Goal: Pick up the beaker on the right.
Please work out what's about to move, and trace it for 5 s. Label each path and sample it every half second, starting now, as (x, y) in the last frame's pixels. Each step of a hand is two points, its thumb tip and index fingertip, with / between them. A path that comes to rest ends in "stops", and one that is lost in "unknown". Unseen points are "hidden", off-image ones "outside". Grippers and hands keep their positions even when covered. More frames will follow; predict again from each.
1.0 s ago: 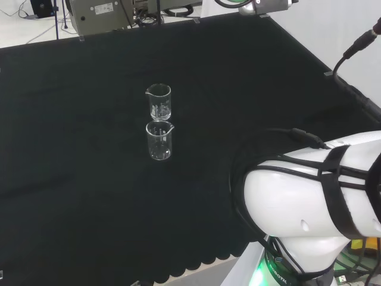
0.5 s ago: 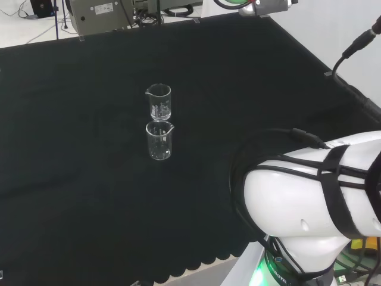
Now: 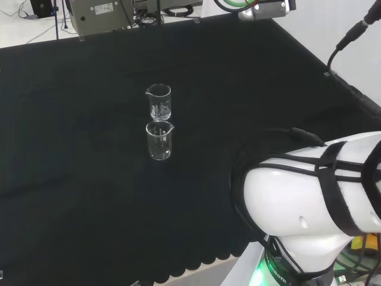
five-fingered robot hand: outside outside (188, 32)/(195, 5) (187, 45)/(195, 18) (175, 66)/(183, 41) (166, 85)/(172, 60) (162, 96)/(168, 69) (159, 102)/(162, 73) (160, 104)/(162, 74) (162, 103)/(164, 73) (159, 105)/(161, 75)

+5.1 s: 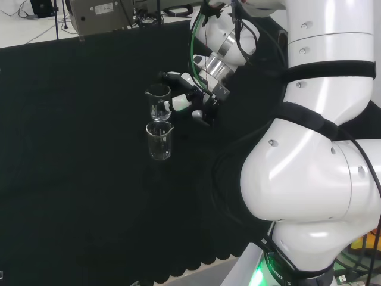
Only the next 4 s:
clear glass beaker: (160, 102) (159, 101) (159, 101) (159, 101) (159, 101) (158, 103) (159, 99) (168, 85) (176, 74)
five-fingered robot hand: (159, 105)/(160, 76) (155, 106)/(158, 77) (150, 105)/(155, 77) (149, 105)/(154, 78) (148, 105)/(153, 82) (145, 106)/(150, 88) (145, 101)/(150, 86) (154, 89)/(158, 72) (163, 79)/(164, 61)

